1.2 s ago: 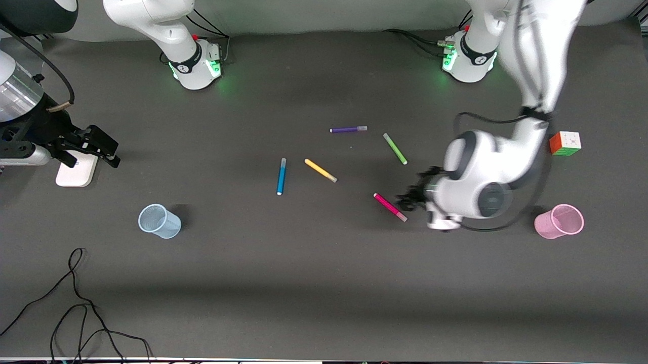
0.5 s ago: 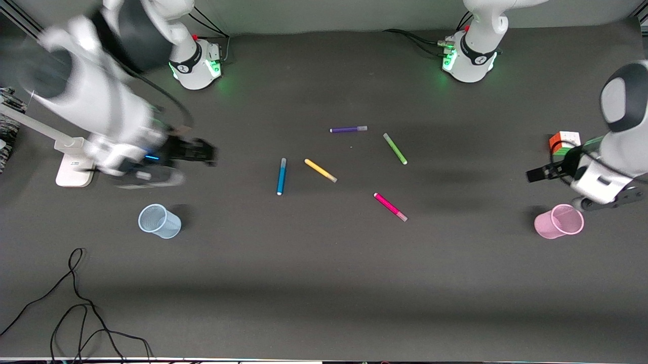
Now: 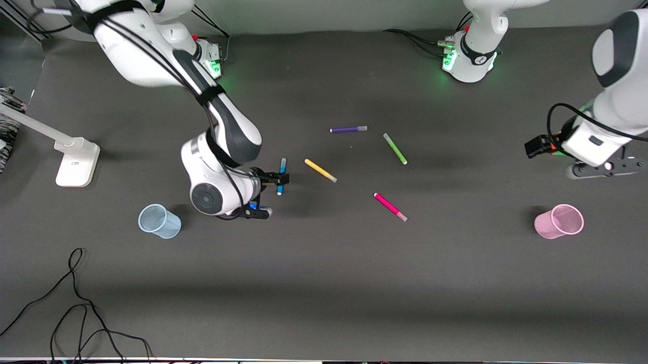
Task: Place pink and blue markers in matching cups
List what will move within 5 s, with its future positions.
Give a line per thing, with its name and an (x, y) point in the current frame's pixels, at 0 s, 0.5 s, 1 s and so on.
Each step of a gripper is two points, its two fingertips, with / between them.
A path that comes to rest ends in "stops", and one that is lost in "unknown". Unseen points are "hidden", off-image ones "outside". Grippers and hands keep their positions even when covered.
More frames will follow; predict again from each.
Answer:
blue marker: (281, 176) (281, 176) (283, 176) (279, 178) (237, 189) (168, 209) (141, 220) (147, 221) (150, 222) stops
pink marker: (390, 207) (390, 207) (390, 207) (390, 207) (390, 207) hidden (390, 207) (415, 201) (459, 190) (502, 180) (544, 183)
robot's left gripper: (531, 156)/(569, 152) (481, 156)/(517, 154) (423, 179)/(454, 171) (385, 202)/(408, 187) (369, 207)/(385, 187) (372, 202)/(383, 187) (374, 201)/(381, 191) (375, 198)/(378, 194) (398, 189)/(401, 185) (487, 165)/(492, 161) (545, 159)/(550, 157)
robot's right gripper: (257, 173)/(283, 174) (266, 185)/(288, 188) (274, 189)/(286, 192) (277, 190)/(282, 191) (229, 204)/(234, 205) (146, 225)/(152, 226) (129, 232)/(136, 232) (130, 234)/(136, 233) (131, 235)/(138, 235) (119, 235)/(146, 234) (109, 234)/(142, 232)

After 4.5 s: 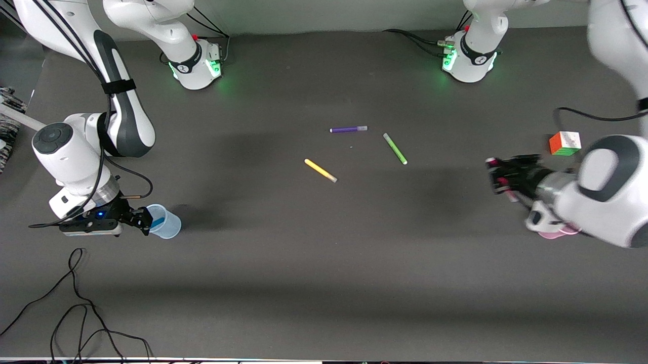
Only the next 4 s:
pink marker: (502, 180) (544, 183) (562, 190) (565, 200) (566, 209) (560, 216) stops
robot's left gripper: (487, 165)/(492, 161) (545, 159)/(550, 157) (559, 171)/(563, 170) (561, 183)/(566, 182) (559, 187)/(568, 185) (556, 192)/(582, 188) (560, 187)/(594, 185) (544, 145)/(584, 143) (534, 119)/(577, 118)
robot's right gripper: (119, 235)/(146, 234) (109, 234)/(142, 232) (98, 216)/(134, 214) (83, 181)/(122, 178) (79, 174)/(119, 171) (80, 173)/(120, 169) (75, 159)/(115, 155) (75, 153)/(114, 150) (74, 153)/(113, 151)

